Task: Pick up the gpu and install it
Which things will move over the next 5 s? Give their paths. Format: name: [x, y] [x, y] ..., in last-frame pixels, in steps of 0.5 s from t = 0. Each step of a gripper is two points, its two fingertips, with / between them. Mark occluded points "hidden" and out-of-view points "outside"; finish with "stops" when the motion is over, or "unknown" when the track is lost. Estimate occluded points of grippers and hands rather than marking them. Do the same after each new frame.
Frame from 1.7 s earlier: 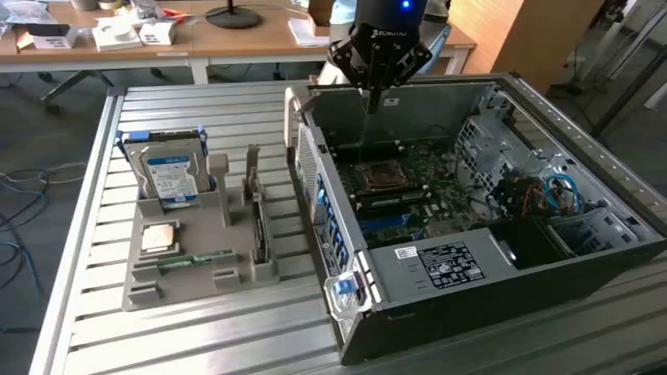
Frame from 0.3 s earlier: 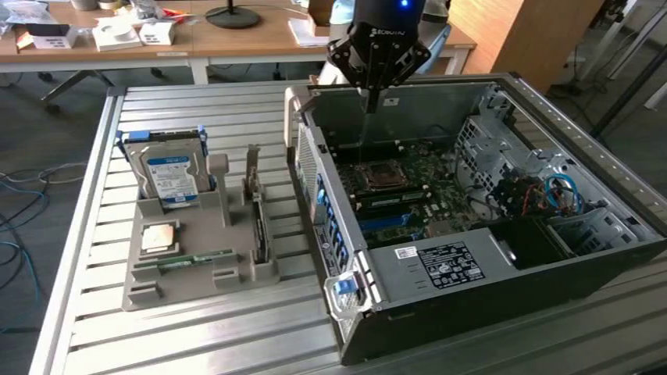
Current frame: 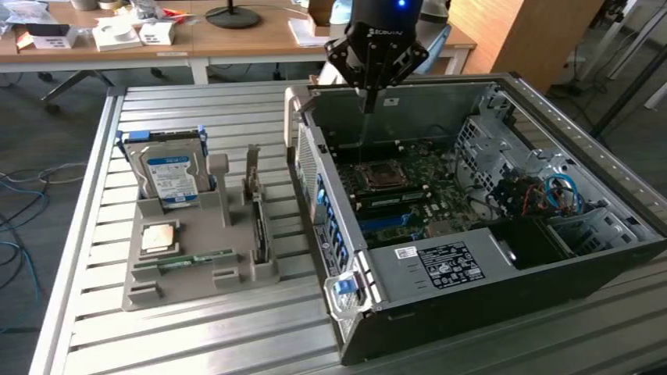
black two-finger robot gripper: [366, 112]/[371, 112] [361, 113]/[367, 113] [357, 114]/[362, 114] [352, 115]/[357, 115] [347, 115]/[353, 115] [342, 115]/[348, 115] [338, 116]/[343, 116] [332, 116]/[337, 116] [327, 117]/[332, 117] [321, 117]/[327, 117] [316, 118]/[321, 118]

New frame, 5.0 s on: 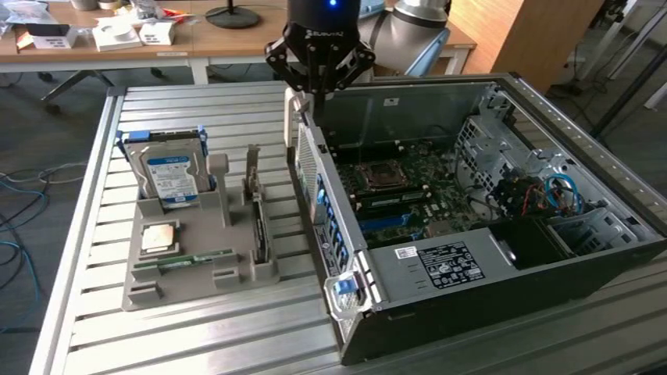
black two-finger robot gripper: [316, 118]/[321, 118] [308, 118]/[314, 118] [300, 119]/[305, 119] [291, 119]/[296, 119] [283, 120]/[289, 120] [275, 120]/[281, 120] [268, 121]/[274, 121] [260, 122]/[266, 122] [255, 122]/[261, 122] [250, 123]/[256, 123] [248, 124]/[254, 124]

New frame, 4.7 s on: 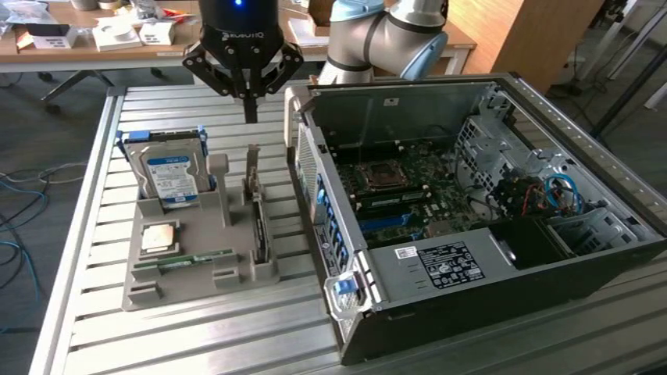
black two-finger robot gripper: [248, 123]/[254, 123] [248, 124]/[255, 124] [249, 126]/[255, 126] [249, 128]/[255, 128] [250, 129]/[256, 129] [250, 132]/[256, 132] [250, 134]/[256, 134] [250, 134]/[256, 134] [249, 134]/[257, 134] [245, 135]/[261, 134] [241, 135]/[266, 133]

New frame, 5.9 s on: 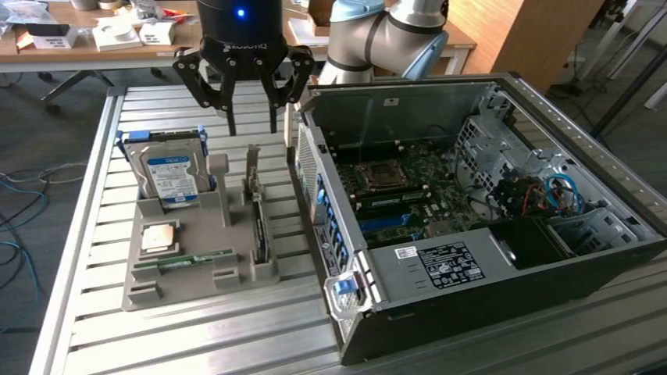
black two-finger robot gripper: [233, 135]/[273, 132] [234, 137]/[273, 134] [234, 138]/[273, 136] [234, 140]/[273, 137] [234, 141]/[273, 139] [235, 145]/[273, 143] [235, 150]/[273, 148] [236, 155]/[273, 152] [237, 158]/[273, 155] stops

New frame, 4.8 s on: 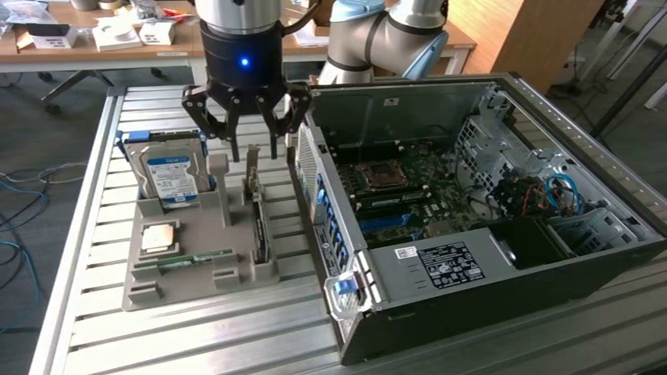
black two-finger robot gripper: [237, 161]/[273, 159] [237, 164]/[273, 161] [237, 166]/[274, 163] [238, 168]/[274, 165] [238, 169]/[274, 166] [238, 171]/[274, 168] [239, 174]/[274, 172] [239, 178]/[274, 175] stops

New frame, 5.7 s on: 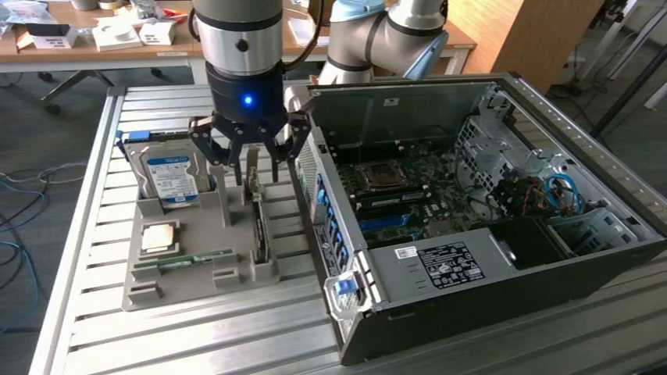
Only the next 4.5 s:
black two-finger robot gripper: [240, 184]/[275, 181] [240, 186]/[275, 182] [240, 187]/[275, 184] [240, 188]/[275, 185] [241, 189]/[275, 186] [241, 190]/[275, 188] [241, 192]/[275, 190] [241, 195]/[275, 192] stops

